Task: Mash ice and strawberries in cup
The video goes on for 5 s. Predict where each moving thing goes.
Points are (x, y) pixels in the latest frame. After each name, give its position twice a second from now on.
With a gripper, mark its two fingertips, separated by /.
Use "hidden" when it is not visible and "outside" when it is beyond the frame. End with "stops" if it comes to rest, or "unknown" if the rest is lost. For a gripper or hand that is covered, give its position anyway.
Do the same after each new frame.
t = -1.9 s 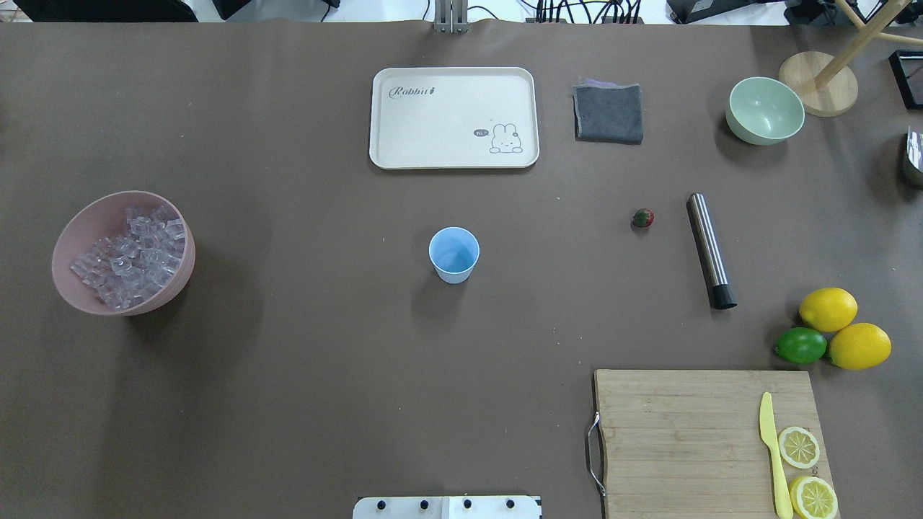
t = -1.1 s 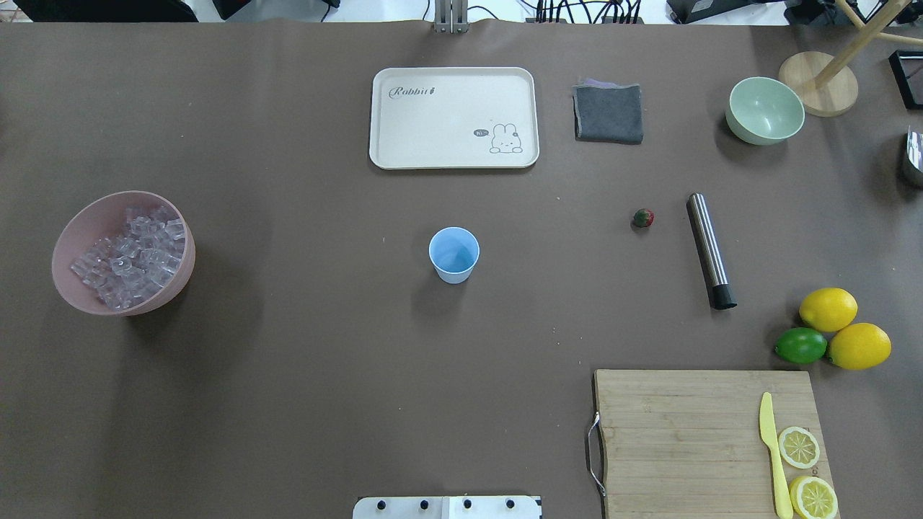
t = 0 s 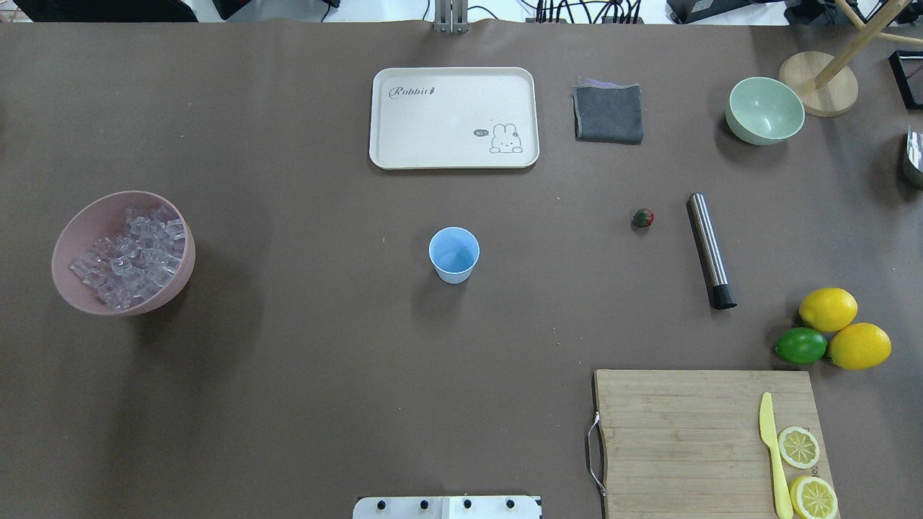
robot's left gripper: outside outside outside (29, 200)/(72, 217) (97, 204)/(122, 244) (132, 181)/(141, 230) (174, 195)/(177, 248) (177, 194)/(167, 249) (169, 196)/(148, 250) (164, 211)/(139, 263) (175, 226)/(148, 277)

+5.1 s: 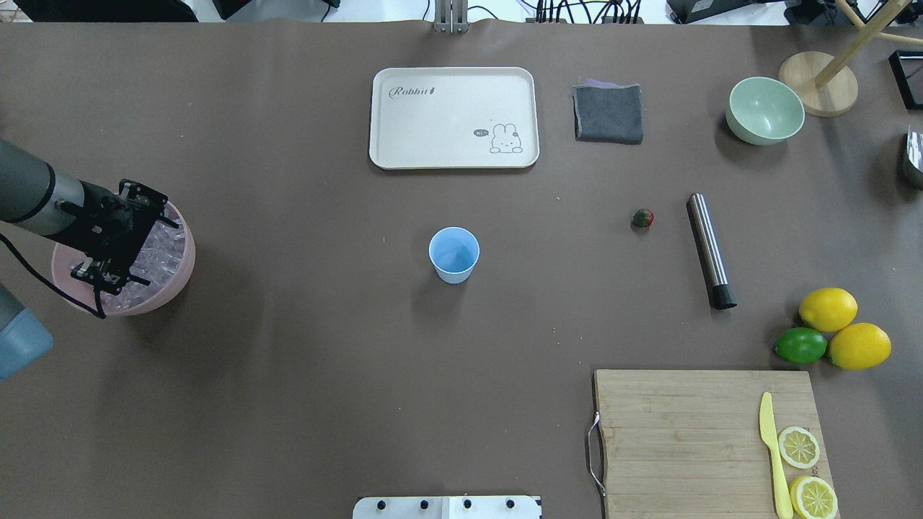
clear ice cube: (163, 268) (163, 268) (163, 268) (163, 268) (162, 268) (162, 268) (158, 261) (144, 229) (130, 197) (172, 178) (224, 211)
robot's left gripper: (175, 228)/(148, 279) (175, 233)/(148, 284) (181, 238)/(153, 289) (186, 247)/(160, 294) (185, 252)/(160, 296) (175, 262)/(160, 289) (170, 258)/(156, 284) (147, 214)/(136, 240) (135, 179)/(142, 201) (161, 171)/(182, 180) (224, 219)/(249, 214)

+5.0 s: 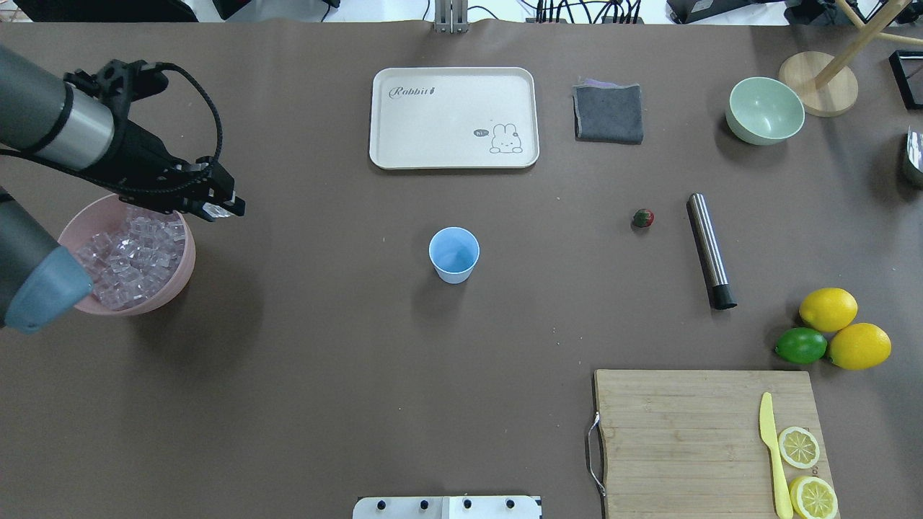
clear ice cube: (216, 209) (306, 236) (392, 261) (424, 255) (439, 245) (447, 241) (454, 249) (456, 257) stops
robot's left gripper: (217, 214)/(242, 209) (306, 265)/(332, 255) (387, 268)/(413, 257) (417, 263)/(443, 251) (432, 250)/(458, 239) (437, 247)/(462, 236) (442, 253)/(468, 243) (436, 249)/(477, 233) (422, 250)/(476, 232) (354, 251)/(411, 246) (246, 235)/(306, 240)

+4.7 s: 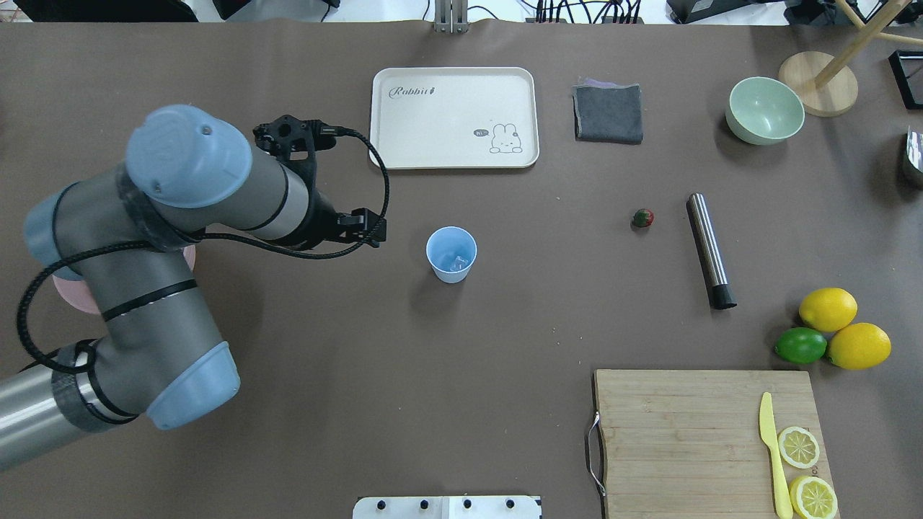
clear ice cube: hidden hidden (160, 258) (160, 258) (160, 258) (160, 258) (160, 258) (160, 258) (160, 258) (153, 251) (188, 213)
robot's left gripper: (319, 243)/(378, 242) (208, 230)/(267, 238) (149, 228)/(207, 242) (124, 241)/(176, 261) (132, 250)/(175, 268) (144, 256)/(170, 267) (146, 255)/(170, 265) (145, 253)/(169, 262) (149, 252)/(169, 261) (146, 246)/(158, 251) (161, 205)/(174, 209)

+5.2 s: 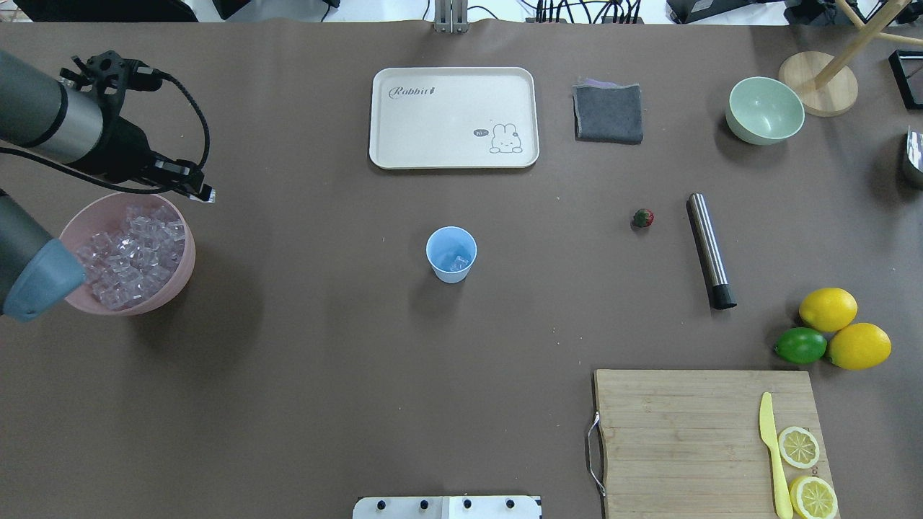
clear ice cube: (206, 193) (329, 200) (408, 215) (447, 232) (449, 250) (444, 261) stops
robot's left gripper: (202, 191)/(215, 193) (323, 197)/(337, 196) (403, 215)/(417, 212) (441, 229)/(456, 224) (422, 241)/(465, 230) (366, 234)/(424, 228) (190, 172)/(255, 185) outside/(42, 155) outside outside outside
robot's right gripper: outside outside outside outside outside outside outside outside outside (807, 165)/(866, 169) (693, 191)/(749, 193)

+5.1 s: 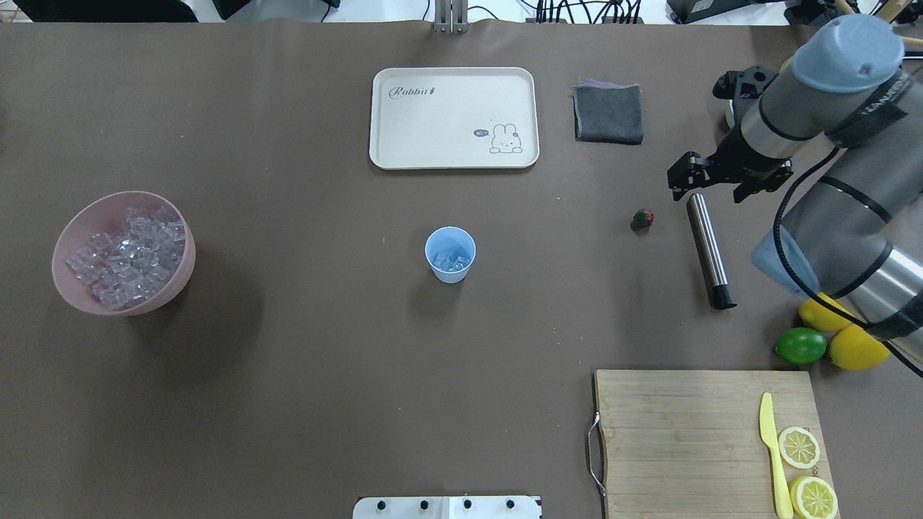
strawberry: (642, 219) (642, 219) (642, 219) (642, 219) (640, 215) (608, 199) (546, 191) (490, 220) (460, 243) (450, 248) (445, 252)
robot's right gripper: (677, 196)/(733, 197) (639, 207)/(689, 206) (629, 210)/(679, 211) (625, 216)/(671, 217) (634, 216)/(652, 217) (595, 193)/(613, 194) (534, 187)/(554, 187) (470, 228)/(492, 228) (446, 249)/(467, 249) (441, 247)/(462, 247) (434, 232)/(488, 232)

